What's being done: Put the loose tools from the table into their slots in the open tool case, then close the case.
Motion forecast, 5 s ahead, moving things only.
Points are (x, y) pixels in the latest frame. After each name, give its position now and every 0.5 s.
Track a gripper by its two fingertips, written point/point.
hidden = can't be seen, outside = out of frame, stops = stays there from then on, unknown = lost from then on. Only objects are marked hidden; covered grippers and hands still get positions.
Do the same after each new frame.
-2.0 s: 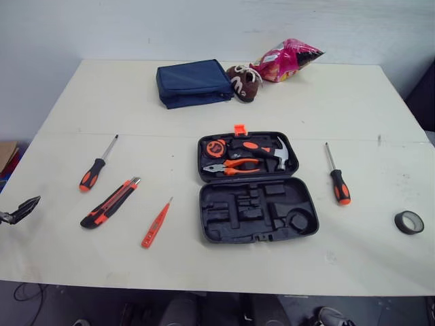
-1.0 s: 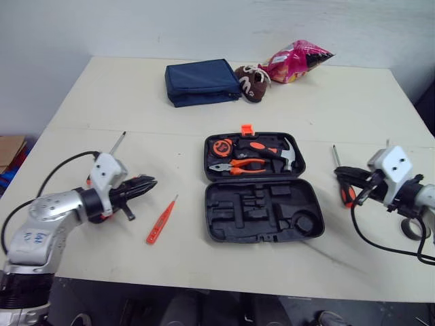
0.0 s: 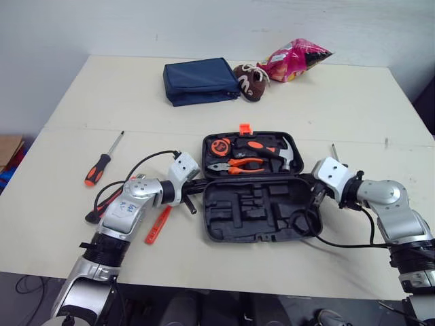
black plastic tool case: (260, 187) (253, 205) (255, 209) (252, 208) (248, 208) (248, 207) (250, 208) (252, 208) (254, 209) stops
black and orange Phillips screwdriver: (103, 162) (107, 161) (110, 159) (107, 161) (103, 164) (102, 165) (105, 163) (107, 162) (122, 160) (184, 166) (239, 207)
black and orange utility knife: (116, 200) (120, 197) (123, 195) (120, 198) (116, 200) (115, 201) (119, 199) (120, 198) (123, 196) (124, 195) hidden
left gripper: (215, 183)/(213, 181) (209, 193)/(207, 191) (191, 194)/(189, 190) (104, 184)/(90, 171) (48, 182)/(20, 166) (72, 181)/(44, 166) (97, 180)/(73, 170) (115, 175)/(97, 169) (123, 170)/(114, 164) (173, 177)/(170, 165) (219, 212)/(222, 201)
right gripper: (294, 178)/(295, 175) (295, 203)/(296, 200) (319, 210)/(324, 204) (376, 214)/(391, 198) outside outside (315, 193)/(340, 156) (297, 224)/(313, 181) (298, 229)/(313, 186) (299, 240)/(309, 197) (298, 235)/(310, 192)

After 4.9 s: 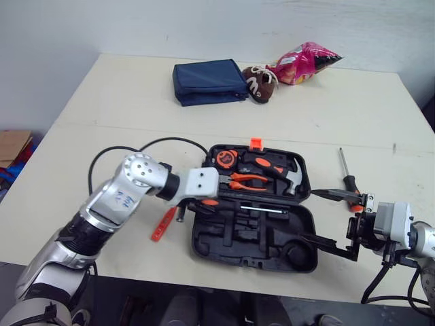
black and orange Phillips screwdriver: (238, 206) (243, 207) (245, 206) (245, 204) (245, 205) (246, 206) (247, 207) (249, 207) (245, 207) (241, 207) (241, 206)
left gripper: (217, 213)/(220, 201) (226, 212)/(228, 200) (228, 213)/(230, 202) (232, 211)/(243, 197) (239, 209)/(246, 199) (245, 208)/(248, 201) (247, 204)/(248, 199) (233, 193)/(238, 179) (133, 165)/(117, 145) (80, 169)/(54, 152) (113, 181)/(92, 159)
right gripper: (298, 235)/(310, 192) (297, 236)/(309, 194) (298, 241)/(309, 198) (302, 245)/(312, 203) (303, 246)/(315, 204) (305, 246)/(317, 205) (312, 245)/(327, 206) (342, 239)/(367, 206) outside outside outside

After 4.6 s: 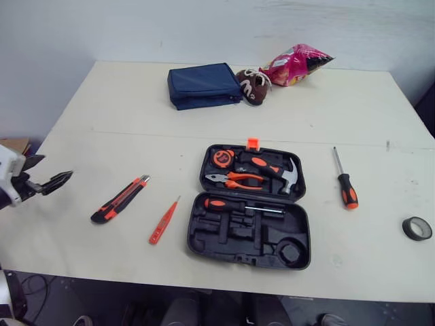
black and orange flathead screwdriver: (345, 181) (346, 181) (347, 181) (347, 181) (334, 181) (272, 197) (268, 217) stops
left gripper: (73, 171)/(46, 156) (122, 184)/(104, 160) (171, 197)/(163, 165) (220, 209)/(222, 169) (216, 216)/(218, 172) (192, 227)/(195, 186) (191, 231)/(192, 191) (191, 231)/(193, 191) (190, 231)/(191, 192) (192, 231)/(193, 191) (194, 231)/(194, 191)
right gripper: outside outside outside (338, 194)/(358, 191) (330, 194)/(345, 188) (282, 209)/(285, 193) (281, 225)/(284, 211) (281, 224)/(284, 207) (277, 222)/(282, 198) (261, 221)/(262, 217) (256, 217)/(257, 214)

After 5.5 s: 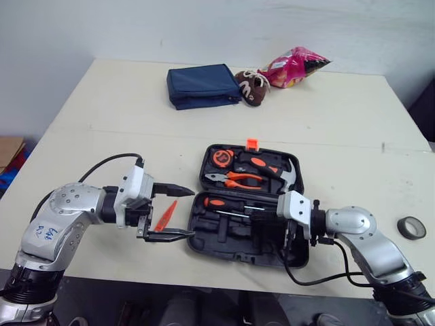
orange voltage tester pen: (163, 221) (166, 220) (167, 220) (160, 223) (159, 223) (160, 223) (160, 223) (164, 222) (162, 220) (169, 211) (213, 215)
black and orange utility knife: hidden hidden (123, 197) (115, 202) (114, 202) (115, 202) (116, 201) (119, 199) (119, 200) (122, 198) (123, 198)
left gripper: (195, 234)/(195, 194) (151, 209)/(141, 176) (85, 183)/(63, 162) (63, 193)/(38, 176) (81, 195)/(59, 174) (112, 208)/(92, 184) (143, 220)/(124, 193) (166, 230)/(146, 211) (171, 229)/(154, 215) (169, 216)/(163, 209) (200, 218)/(203, 206)
right gripper: (249, 218)/(251, 215) outside outside outside (420, 229)/(425, 200) (366, 235)/(377, 199) (313, 240)/(330, 198) (305, 246)/(319, 203) (300, 243)/(313, 200) (295, 236)/(310, 194) (299, 239)/(315, 198)

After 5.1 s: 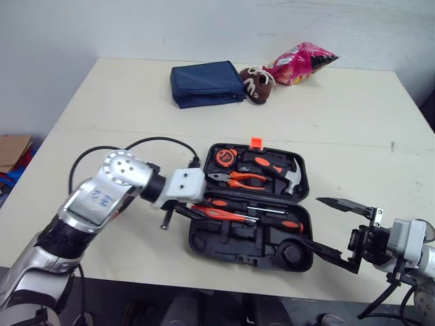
orange voltage tester pen: (222, 215) (228, 225) (230, 220) (229, 220) (228, 220) (228, 220) (228, 220) (227, 220) (226, 221) (222, 222) (220, 221)
black and orange utility knife: (123, 198) hidden hidden hidden hidden hidden (125, 197) (125, 197) (123, 198) (118, 202) (116, 203)
left gripper: (206, 219)/(211, 206) (216, 228)/(219, 217) (217, 224)/(220, 212) (217, 226)/(221, 211) (219, 230)/(227, 209) (225, 224)/(229, 214) (228, 221)/(229, 218) (200, 209)/(198, 200) (112, 185)/(97, 168) (52, 182)/(24, 166) (83, 186)/(58, 166)
right gripper: (300, 240)/(316, 198) (300, 245)/(315, 203) (300, 241)/(316, 199) (296, 234)/(313, 192) (294, 236)/(311, 193) (299, 244)/(314, 202) (306, 249)/(321, 209) (354, 249)/(371, 214) (417, 251)/(434, 221) outside outside

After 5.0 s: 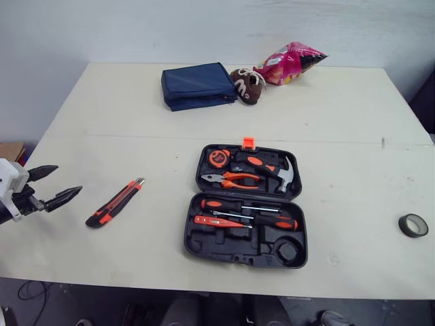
black and orange utility knife: (116, 203) (116, 202) (117, 201) (141, 196) (196, 227) (233, 247) stops
left gripper: (83, 186)/(58, 166) (122, 206)/(103, 189) (126, 210)/(107, 194) (149, 204)/(138, 193) (192, 236)/(191, 220) (222, 255)/(226, 237) (225, 251)/(231, 230) (232, 245)/(243, 215) (239, 241)/(241, 238) (240, 244)/(242, 240) (241, 247)/(243, 243)
right gripper: outside (324, 245)/(346, 206) (296, 249)/(311, 203) (290, 248)/(305, 202) (293, 258)/(303, 213) (296, 266)/(303, 220) (299, 269)/(306, 224) (304, 277)/(312, 233) (304, 272)/(314, 229) (310, 270)/(321, 229) (317, 269)/(328, 229)

